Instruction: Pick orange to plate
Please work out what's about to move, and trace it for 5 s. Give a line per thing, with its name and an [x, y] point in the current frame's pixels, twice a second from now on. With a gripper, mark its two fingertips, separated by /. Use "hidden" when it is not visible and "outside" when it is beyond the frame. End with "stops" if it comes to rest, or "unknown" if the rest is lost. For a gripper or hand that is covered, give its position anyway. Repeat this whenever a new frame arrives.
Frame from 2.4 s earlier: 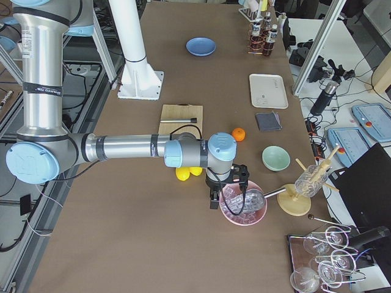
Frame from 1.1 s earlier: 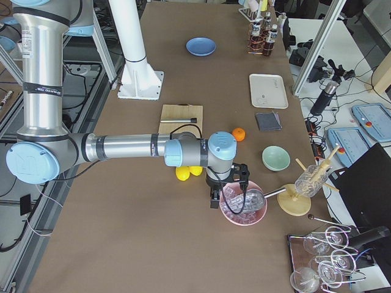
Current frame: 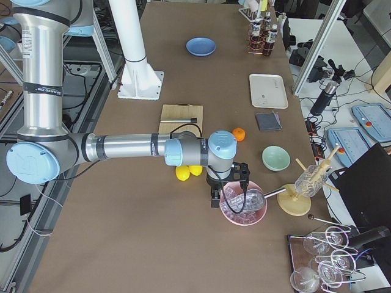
blue plate: [201, 46] [201, 46] [201, 46] [201, 46] [201, 46] [201, 46] [201, 46] [201, 46] [209, 54] [217, 63] [223, 71]
robot's left gripper: outside outside outside [221, 3]/[219, 7] [214, 25]/[213, 28] [208, 36]/[206, 38] [205, 39]/[203, 41] [203, 39]/[202, 40] [204, 39]/[203, 39] [219, 48]/[219, 48] [222, 63]/[222, 63]
robot's right gripper: [215, 183]/[214, 204] [219, 175]/[220, 196] [223, 164]/[227, 185] [226, 152]/[227, 171] [224, 139]/[223, 156] [220, 130]/[219, 146] stops

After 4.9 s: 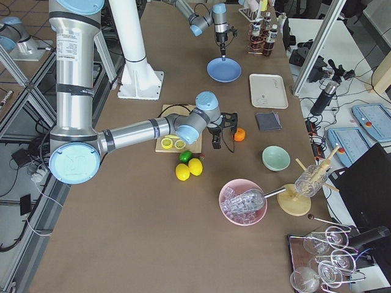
blue plate: [224, 70] [221, 82] [220, 84] stops
orange fruit: [238, 134] [238, 134] [238, 134] [238, 134] [238, 134] [238, 134] [238, 134] [238, 134] [239, 134] [239, 133] [237, 117]
robot's left gripper: [223, 61]/[223, 61] [221, 72]/[221, 72] [219, 73]/[219, 75] [229, 50]/[228, 54] [229, 27]/[227, 32] [228, 23]/[225, 28] stops
robot's right gripper: [220, 131]/[219, 147] [220, 131]/[219, 147] [220, 131]/[219, 147] [220, 131]/[219, 147] [228, 131]/[228, 146] [234, 125]/[234, 138] [239, 123]/[239, 136] [239, 127]/[239, 140] [237, 128]/[237, 141] [237, 129]/[237, 141] [239, 117]/[238, 127]

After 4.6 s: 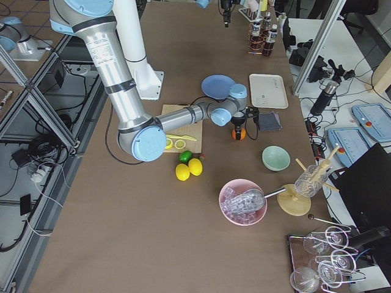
orange fruit: [239, 133] [236, 111] [232, 94] [226, 90] [221, 86] stops
robot's left gripper: [228, 23]/[226, 27] [226, 21]/[224, 25] [223, 11]/[220, 15] [217, 6]/[215, 10] [215, 5]/[214, 10] [213, 5]/[212, 10] [211, 1]/[211, 6] outside stops
robot's right gripper: [237, 128]/[238, 139] [238, 110]/[237, 120] [230, 87]/[227, 95] [222, 80]/[219, 88] [219, 82]/[217, 90] [222, 78]/[219, 88] [235, 79]/[233, 90] [245, 101]/[246, 114] [238, 151]/[244, 167] [213, 191]/[218, 213] [208, 193]/[211, 216]

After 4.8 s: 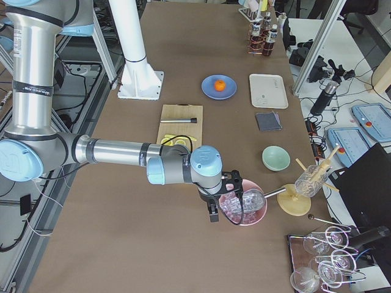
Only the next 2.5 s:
robot's right gripper: [210, 194]/[213, 216] [205, 195]/[206, 218] [203, 194]/[204, 217] [203, 192]/[203, 215] stops

